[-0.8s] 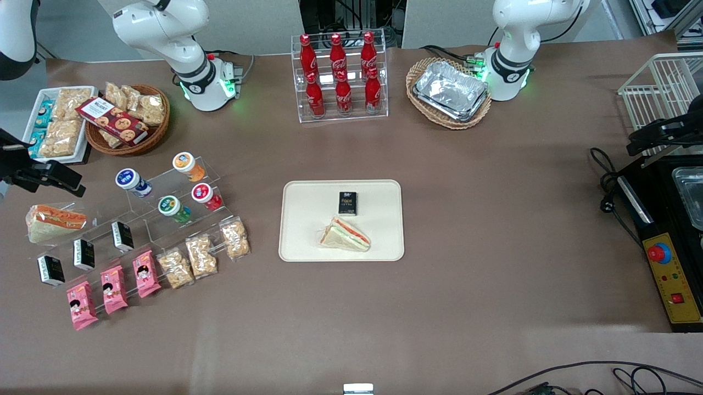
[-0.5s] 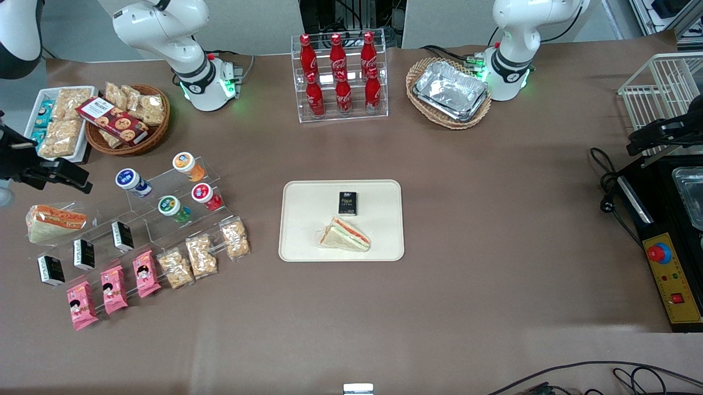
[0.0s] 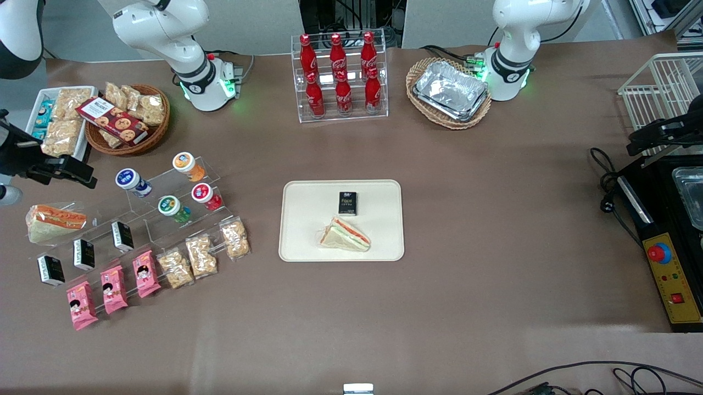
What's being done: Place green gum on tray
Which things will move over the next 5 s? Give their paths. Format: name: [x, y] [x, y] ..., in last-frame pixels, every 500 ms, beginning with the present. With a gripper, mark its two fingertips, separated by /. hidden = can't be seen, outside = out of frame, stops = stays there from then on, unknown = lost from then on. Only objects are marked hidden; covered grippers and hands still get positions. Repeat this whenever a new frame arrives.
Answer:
gripper: [53, 181]/[94, 184] [74, 170]/[112, 171] [94, 163]/[128, 163] [117, 180]/[149, 181] [134, 197]/[165, 198] [142, 203]/[172, 204] [148, 205]/[178, 207] [153, 207]/[183, 208] [158, 209]/[184, 210] [164, 210]/[182, 210] [154, 207]/[173, 207]

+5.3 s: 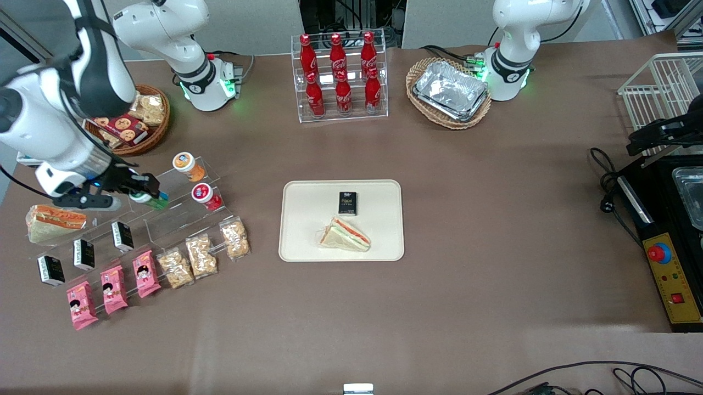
green gum bottle: [151, 198] [167, 181] [225, 167] [267, 176] [298, 189] [308, 197] stops
gripper: [137, 195]/[157, 196] [152, 177]/[173, 179] [211, 160]/[231, 163] [271, 167]/[291, 172] [291, 186]/[309, 191] [297, 197]/[314, 201] [302, 198]/[318, 203] [300, 196]/[325, 203] [227, 177]/[260, 185] [126, 197]/[160, 203] [58, 191]/[92, 200]

